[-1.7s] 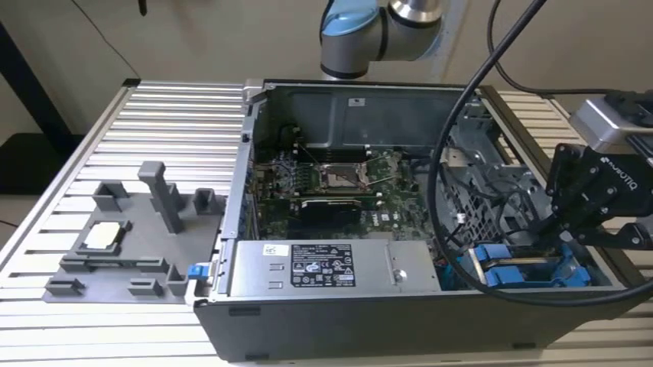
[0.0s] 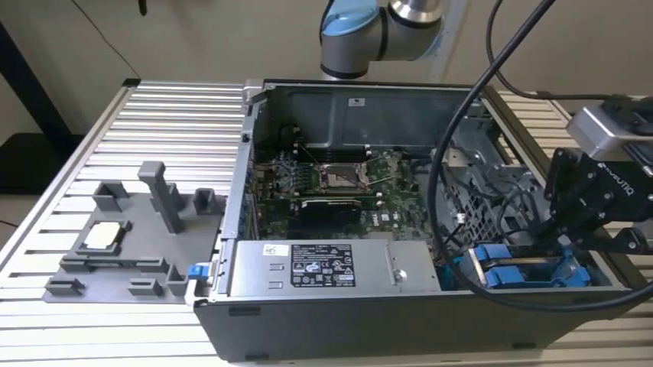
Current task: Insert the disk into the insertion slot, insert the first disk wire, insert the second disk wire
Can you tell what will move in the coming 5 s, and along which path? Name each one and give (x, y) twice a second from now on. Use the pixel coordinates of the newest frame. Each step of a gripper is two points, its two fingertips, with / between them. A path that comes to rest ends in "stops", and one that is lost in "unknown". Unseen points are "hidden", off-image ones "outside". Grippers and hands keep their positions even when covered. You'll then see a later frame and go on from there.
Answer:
gripper: (541, 237)/(545, 244) (539, 240)/(543, 247) (538, 240)/(543, 248) (539, 235)/(547, 248) (548, 226)/(556, 239) (556, 217)/(565, 230) (564, 208)/(574, 221) (563, 206)/(572, 219) (555, 196)/(564, 209) (546, 189)/(554, 201) (531, 187)/(539, 199)

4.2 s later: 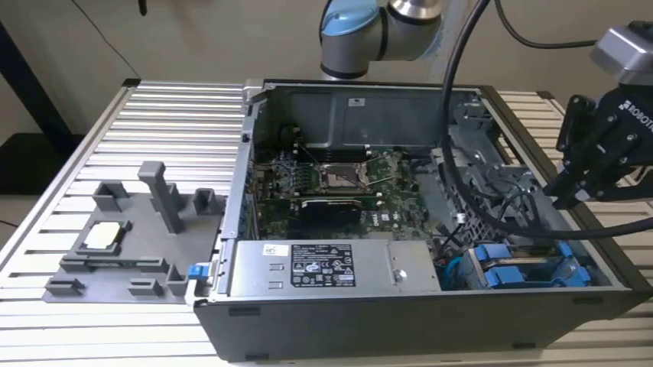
gripper: (551, 192)/(560, 204) (539, 188)/(548, 200) (526, 187)/(534, 199) (514, 187)/(521, 199) (511, 188)/(518, 200) (507, 189)/(514, 201) (502, 191)/(510, 202) (499, 194)/(507, 206) (497, 193)/(504, 205) (492, 192)/(499, 204) (490, 192)/(497, 204)

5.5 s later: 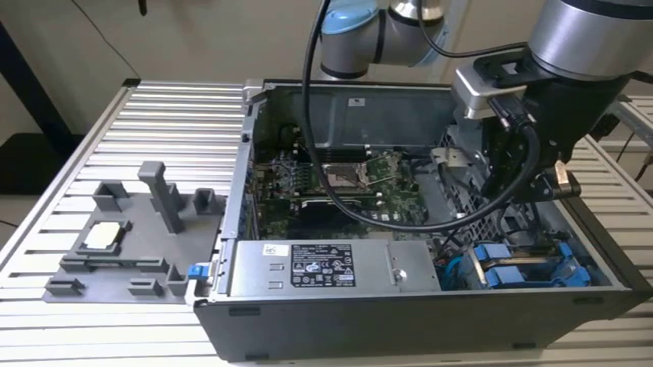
black disk data cable: (472, 189) (472, 189) (473, 190) (473, 193) (474, 193) (477, 196) (483, 205) (487, 212) (491, 215) (494, 216) (496, 217)
gripper: (490, 193)/(497, 204) (490, 193)/(497, 204) (491, 194)/(496, 202) (492, 196)/(495, 200) (492, 196)/(495, 200) (496, 202)/(499, 206) (503, 216)/(506, 220) (510, 228)/(513, 232) (514, 229)/(517, 234) (521, 229)/(524, 234) (528, 230)/(531, 235)

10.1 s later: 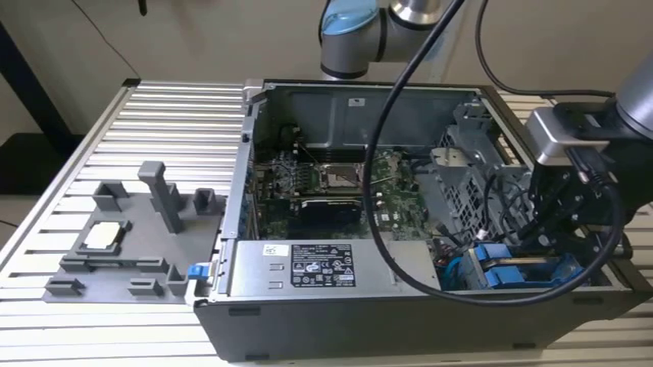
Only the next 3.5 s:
gripper: (527, 238)/(530, 243) (527, 237)/(529, 242) (526, 239)/(528, 243) (525, 239)/(527, 244) (524, 238)/(528, 246) (526, 234)/(531, 245) (533, 226)/(538, 237) (542, 215)/(548, 226)

